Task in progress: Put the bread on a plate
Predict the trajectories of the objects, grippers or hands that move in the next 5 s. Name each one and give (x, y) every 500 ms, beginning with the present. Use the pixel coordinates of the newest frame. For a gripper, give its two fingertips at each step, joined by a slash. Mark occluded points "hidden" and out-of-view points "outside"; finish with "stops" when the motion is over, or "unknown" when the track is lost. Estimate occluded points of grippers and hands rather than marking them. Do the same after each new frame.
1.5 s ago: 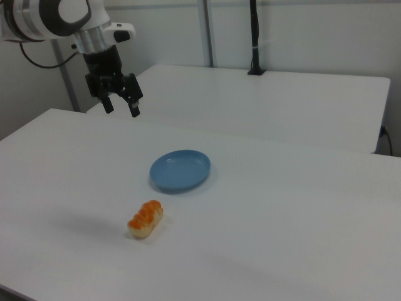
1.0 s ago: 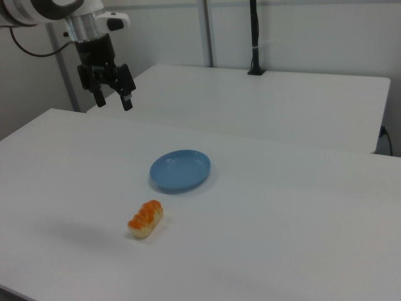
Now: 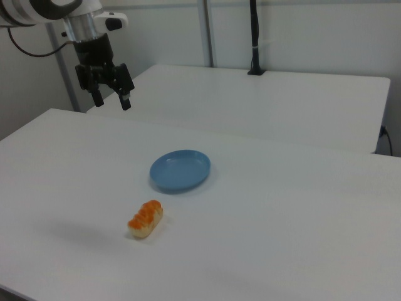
orange-topped bread roll: (145, 219) (145, 219) (145, 219) (145, 219) (145, 219) (145, 219) (146, 219) (147, 218) (148, 216) (154, 179) (162, 141)
gripper: (128, 109)/(103, 107) (127, 109)/(103, 107) (123, 113)/(98, 110) (106, 131)/(81, 128) (126, 173)/(101, 168) (142, 204)/(119, 197) (152, 219)/(129, 212) (158, 221)/(135, 215) (153, 222)/(143, 220) (156, 180)/(146, 177) (167, 144)/(158, 141)

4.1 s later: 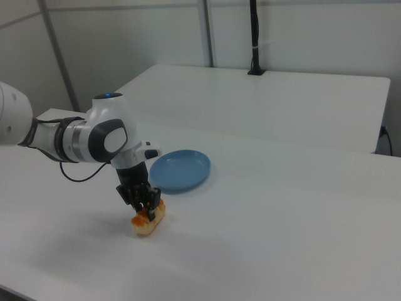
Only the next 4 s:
orange-topped bread roll: (148, 216) (155, 173) (163, 141) (169, 148) (171, 154) (173, 160) (175, 165) stops
gripper: (154, 220)/(144, 218) (156, 171)/(146, 169) (169, 143)/(160, 140) (173, 151)/(165, 148) (181, 154)/(169, 149) (184, 153)/(168, 147) (177, 120)/(160, 114) (135, 89)/(113, 86) (138, 97)/(114, 93)

